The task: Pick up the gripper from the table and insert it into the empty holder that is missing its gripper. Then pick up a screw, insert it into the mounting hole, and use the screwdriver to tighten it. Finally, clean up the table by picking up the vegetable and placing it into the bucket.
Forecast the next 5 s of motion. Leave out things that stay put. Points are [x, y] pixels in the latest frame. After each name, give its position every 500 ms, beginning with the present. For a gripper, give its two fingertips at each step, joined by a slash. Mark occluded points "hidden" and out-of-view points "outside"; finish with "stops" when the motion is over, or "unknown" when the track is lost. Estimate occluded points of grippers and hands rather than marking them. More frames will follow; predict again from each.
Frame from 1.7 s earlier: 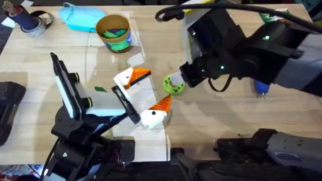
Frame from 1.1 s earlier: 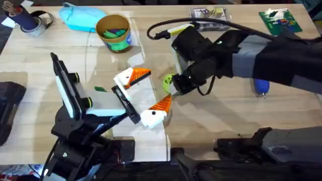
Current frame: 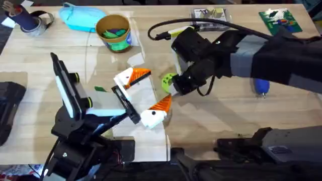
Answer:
green ring-shaped screw holder: [172, 83] [171, 82] [171, 83] [170, 83] [171, 81] [176, 75] [179, 74] stops
robot's right gripper: [175, 92]/[178, 91] [173, 91]/[176, 90] [171, 90]/[176, 88] [172, 88]/[172, 88] [175, 85]/[175, 85] [182, 78]/[183, 78] [181, 80]/[186, 79] [181, 83]/[188, 79] [184, 84]/[193, 78] [184, 82]/[189, 79] [184, 82]/[188, 79]

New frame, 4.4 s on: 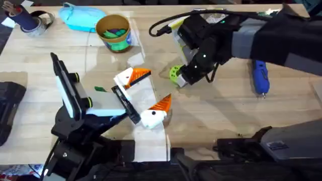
small black screw: hidden hidden hidden hidden hidden [174, 59] [156, 58] hidden hidden hidden hidden
robot's right gripper: [184, 83]/[190, 79] [184, 81]/[187, 78] [184, 81]/[187, 79] [185, 80]/[186, 79] [185, 79]/[185, 79] [177, 50]/[177, 50] [156, 54]/[156, 54] [135, 54]/[135, 54] [128, 69]/[128, 69] [127, 71]/[127, 71] [126, 73]/[126, 73]

